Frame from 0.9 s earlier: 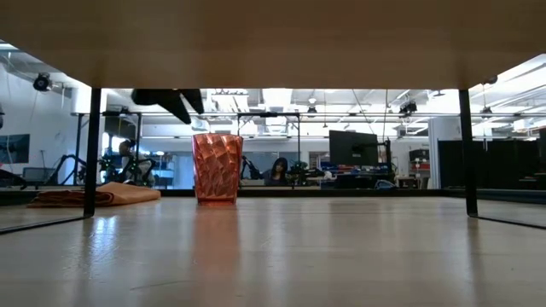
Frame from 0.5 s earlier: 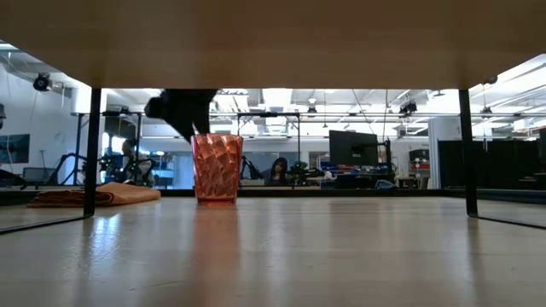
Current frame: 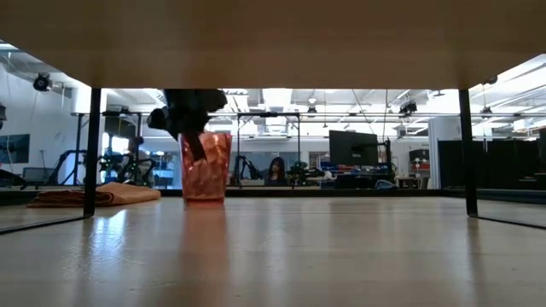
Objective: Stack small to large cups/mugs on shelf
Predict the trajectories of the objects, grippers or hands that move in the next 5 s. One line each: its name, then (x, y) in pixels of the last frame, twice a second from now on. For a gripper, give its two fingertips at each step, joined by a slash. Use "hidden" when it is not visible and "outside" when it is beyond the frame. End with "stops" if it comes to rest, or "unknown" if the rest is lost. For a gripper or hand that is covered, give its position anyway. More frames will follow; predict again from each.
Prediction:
left gripper: (197, 160)/(206, 158) outside outside outside outside outside outside outside outside (147, 53)/(154, 55) (135, 62)/(142, 65)

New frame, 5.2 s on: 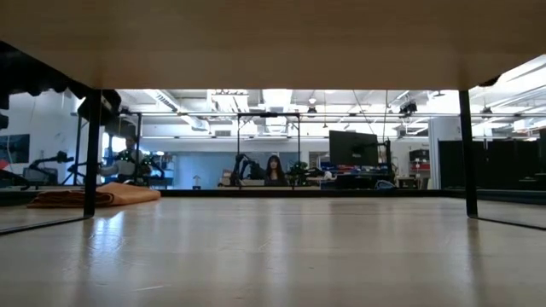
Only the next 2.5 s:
left gripper: (128, 68)/(134, 71) (128, 84)/(132, 85) (132, 90)/(136, 91) stops
right gripper: outside outside (430, 72)/(426, 73) (427, 84)/(424, 85) (426, 95)/(422, 96) (429, 80)/(426, 82)

